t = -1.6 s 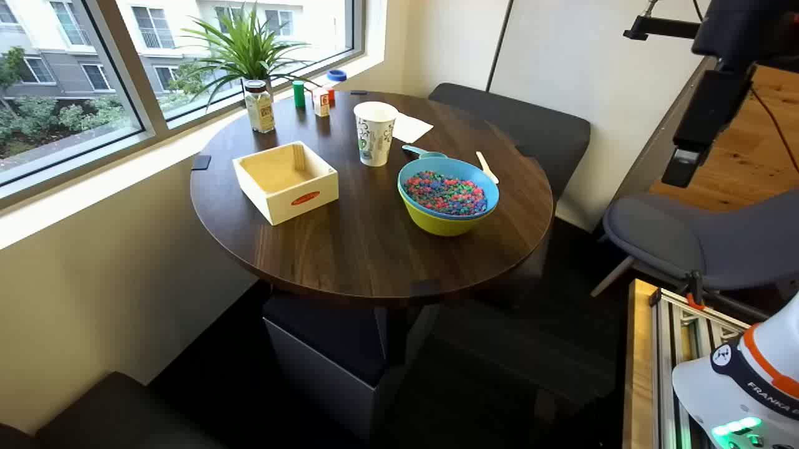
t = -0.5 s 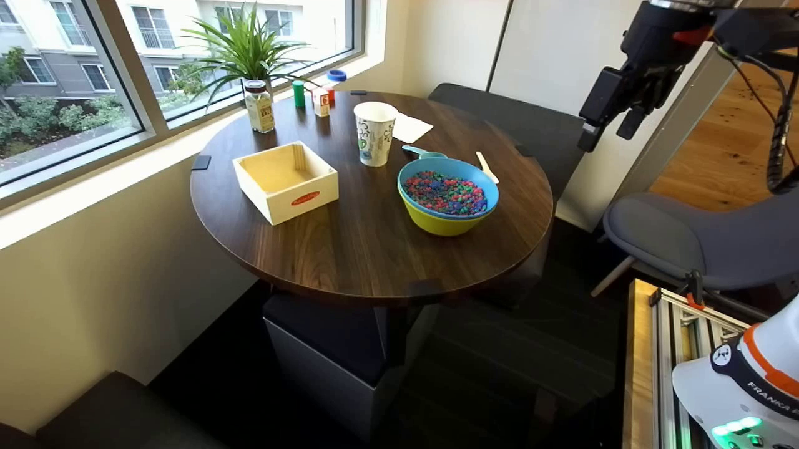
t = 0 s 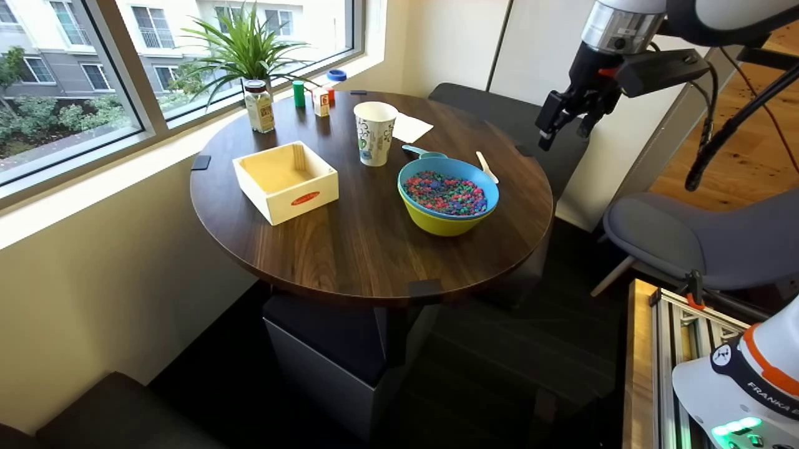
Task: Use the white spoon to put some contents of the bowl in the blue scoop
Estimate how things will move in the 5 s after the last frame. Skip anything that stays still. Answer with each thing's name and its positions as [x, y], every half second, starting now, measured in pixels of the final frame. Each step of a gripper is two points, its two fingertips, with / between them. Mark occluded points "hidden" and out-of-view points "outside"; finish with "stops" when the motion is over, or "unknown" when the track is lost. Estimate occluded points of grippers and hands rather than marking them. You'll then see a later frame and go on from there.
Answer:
white spoon: [487, 170] [487, 170] [487, 170] [487, 170] [487, 170] [487, 170] [486, 164] [485, 141] [483, 123] [482, 116] [475, 117]
gripper: [580, 135]/[545, 148] [576, 136]/[540, 147] [549, 145]/[512, 151] [521, 153]/[485, 157] [503, 157]/[476, 160] [499, 161]/[473, 163] [487, 164]/[481, 164] [482, 148]/[477, 149] [482, 109]/[476, 109] [481, 106]/[476, 106] [475, 100]/[470, 100]

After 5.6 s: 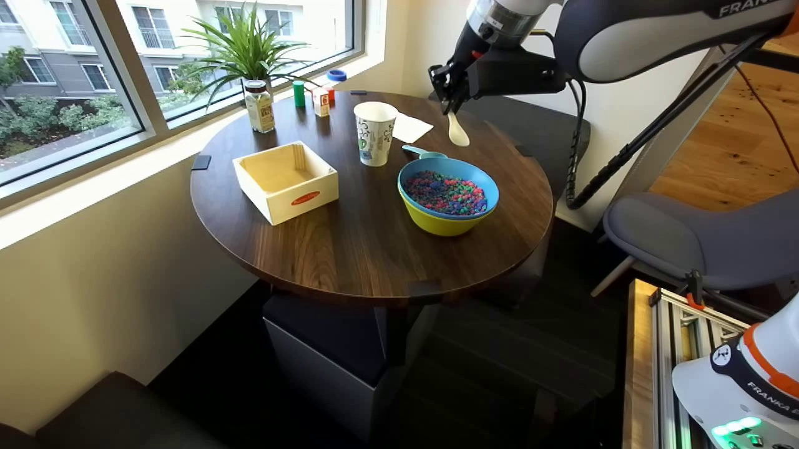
white spoon: [453, 123] [443, 145] [442, 155] [445, 160] [448, 166] [451, 171] [450, 175] [447, 178] [444, 179] [443, 174] [443, 164]
gripper: [451, 109]/[445, 110] [438, 134]/[431, 135] [440, 135]/[434, 137] [442, 137]/[436, 139] [446, 139]/[440, 141] [445, 147]/[439, 150] [444, 150]/[438, 153] [443, 154]/[437, 156] [443, 158]/[437, 161] [443, 158]/[437, 160] [440, 146]/[433, 148]

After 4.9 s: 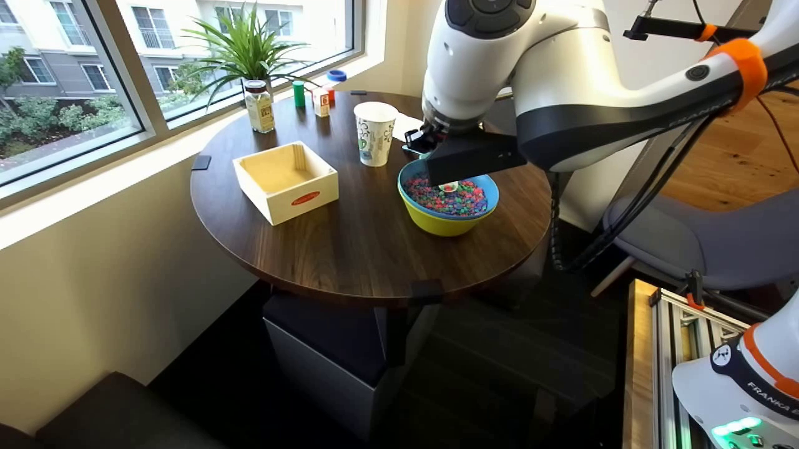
white spoon: [443, 167] [439, 146] [445, 123] [447, 118] [446, 118] hidden hidden hidden hidden hidden hidden
gripper: [441, 148]/[434, 149] [437, 131]/[431, 132] [447, 106]/[441, 106] [455, 100]/[449, 100] [449, 100]/[443, 100] [438, 102]/[432, 103] [432, 103]/[426, 104] stops

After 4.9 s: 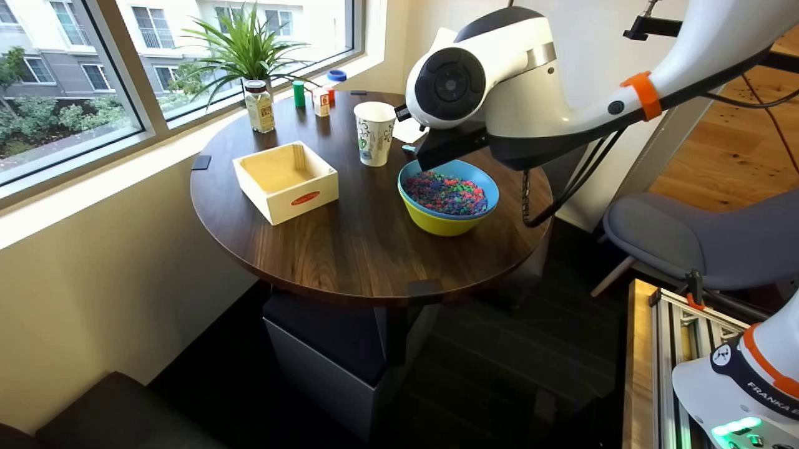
white spoon: hidden hidden hidden hidden hidden [450, 118] [470, 133] [485, 154] [496, 163] [499, 169] [499, 173]
gripper: [428, 101]/[422, 103] [432, 98]/[426, 100] [432, 95]/[427, 98] [432, 95]/[426, 97] [433, 95]/[427, 97] [447, 101]/[442, 103] [468, 120]/[462, 121] [481, 145]/[476, 147] [495, 155]/[490, 156] [497, 161]/[492, 162] [496, 166]/[491, 168]

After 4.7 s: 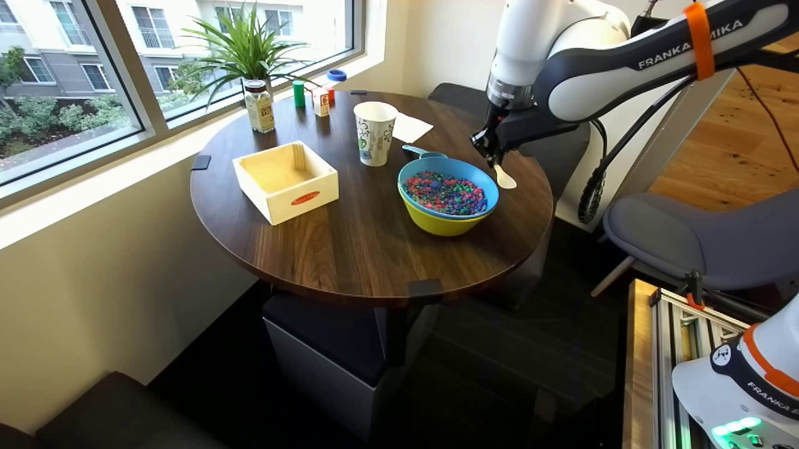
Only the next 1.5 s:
gripper: [497, 163]/[491, 164] [496, 168]/[491, 169] [501, 166]/[485, 170] [507, 143]/[471, 150]

